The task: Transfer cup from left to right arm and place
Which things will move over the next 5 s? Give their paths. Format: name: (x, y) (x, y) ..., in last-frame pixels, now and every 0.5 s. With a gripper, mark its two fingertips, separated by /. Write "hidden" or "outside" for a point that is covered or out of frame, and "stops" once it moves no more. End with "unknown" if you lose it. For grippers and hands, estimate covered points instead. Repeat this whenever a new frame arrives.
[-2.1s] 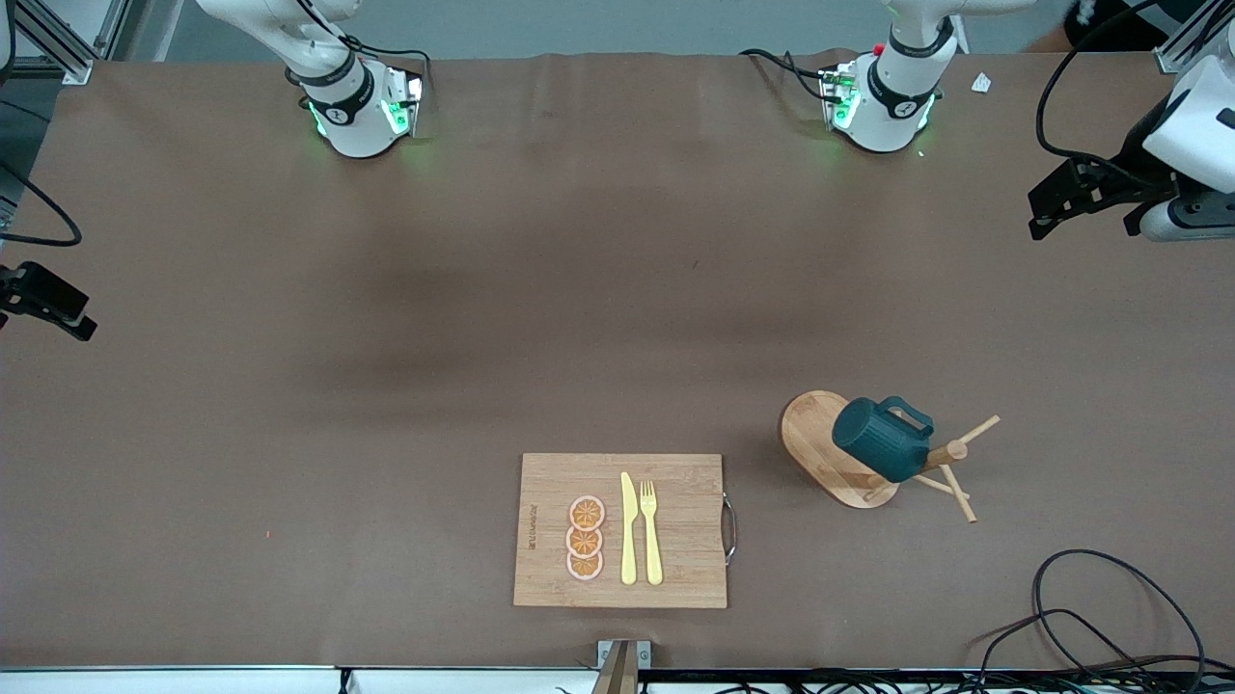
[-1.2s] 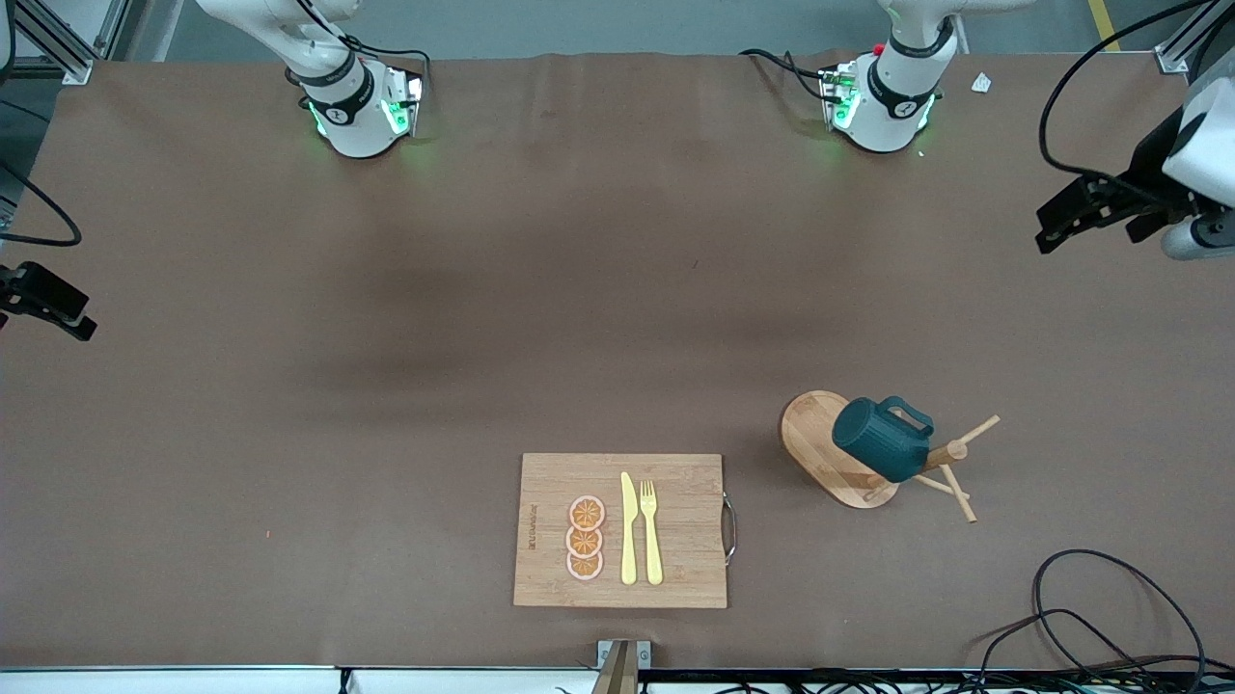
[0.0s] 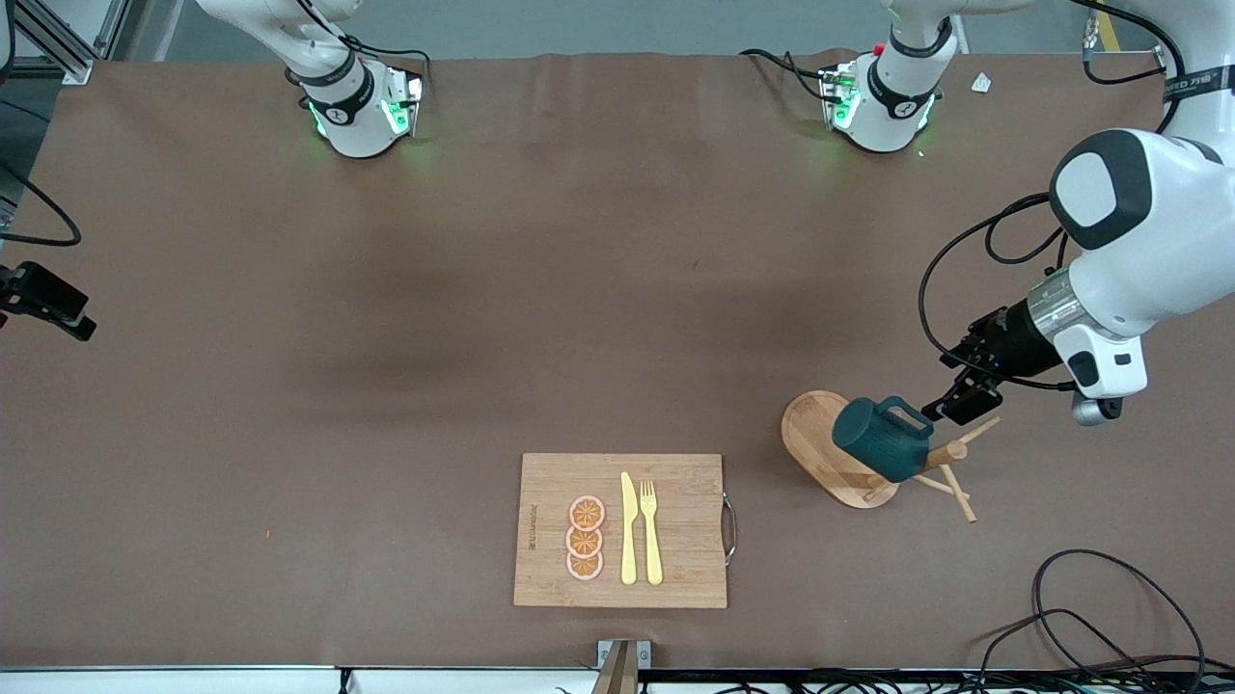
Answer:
dark teal mug: (882, 438) (882, 438) (882, 438) (882, 438) (882, 438) (882, 438) (878, 443) (838, 433) (755, 399) (680, 374) (648, 379)
robot's left gripper: (928, 414)/(944, 366) (910, 421)/(923, 372) (895, 440)/(905, 389) (885, 446)/(894, 395) (882, 455)/(891, 403) (875, 462)/(882, 412) (872, 467)/(878, 421) (843, 465)/(848, 417) (741, 419)/(761, 376) (653, 378)/(687, 345) (612, 373)/(653, 352)

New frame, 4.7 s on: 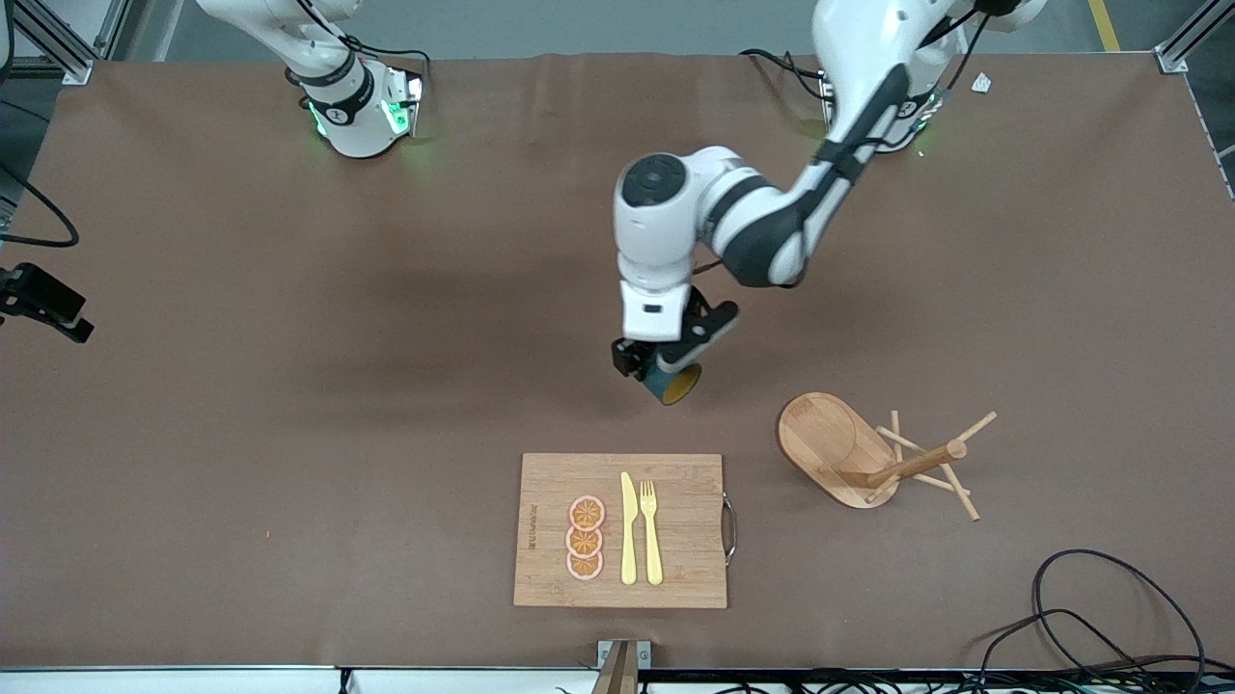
dark teal mug: (668, 376) (637, 381) (612, 382) (599, 376) stops
robot's left gripper: (637, 374)/(675, 346) (600, 378)/(643, 362) (588, 392)/(633, 387) (573, 376)/(620, 374) (557, 330)/(605, 323) (572, 324)/(621, 301) (650, 384)/(707, 356) (803, 417)/(872, 387) (975, 340)/(1052, 314) (1087, 309)/(1177, 297) (1096, 290)/(1184, 282)
robot's right gripper: (1, 327)/(84, 335) (1, 327)/(84, 335) (0, 327)/(83, 335) (1, 328)/(84, 335) (1, 328)/(84, 335) (2, 328)/(85, 335) (37, 337)/(116, 342) (221, 384)/(287, 387) (432, 365)/(486, 391) (549, 371)/(592, 404) (591, 371)/(629, 405)

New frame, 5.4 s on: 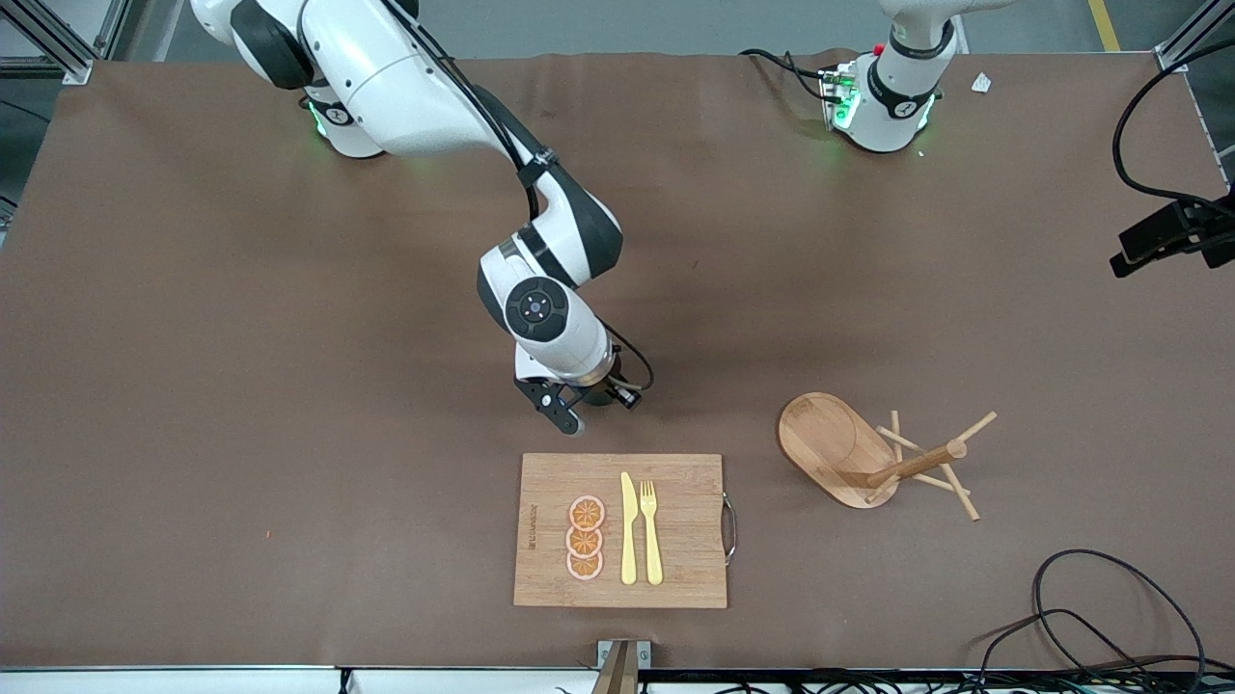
dark teal mug: (596, 372) (592, 378) (557, 398) (451, 438) (352, 467) (276, 488) (270, 483) stops
robot's left gripper: (1116, 270)/(1202, 262) (1094, 248)/(1180, 246) (1080, 250)/(1165, 249) (1063, 249)/(1150, 250) (1063, 249)/(1150, 250) (1063, 249)/(1150, 250) (1056, 249)/(1143, 251) (1048, 243)/(1133, 244) (1025, 242)/(1108, 241) (1024, 228)/(1108, 227) (1031, 214)/(1115, 213)
robot's right gripper: (602, 375)/(629, 399) (619, 382)/(622, 383) (569, 393)/(572, 394) (451, 428)/(454, 428) (328, 460)/(331, 458) (264, 466)/(267, 464) (247, 469)/(266, 458) (186, 491)/(249, 461) (98, 425)/(176, 422) (40, 341)/(120, 351) (31, 320)/(111, 333)

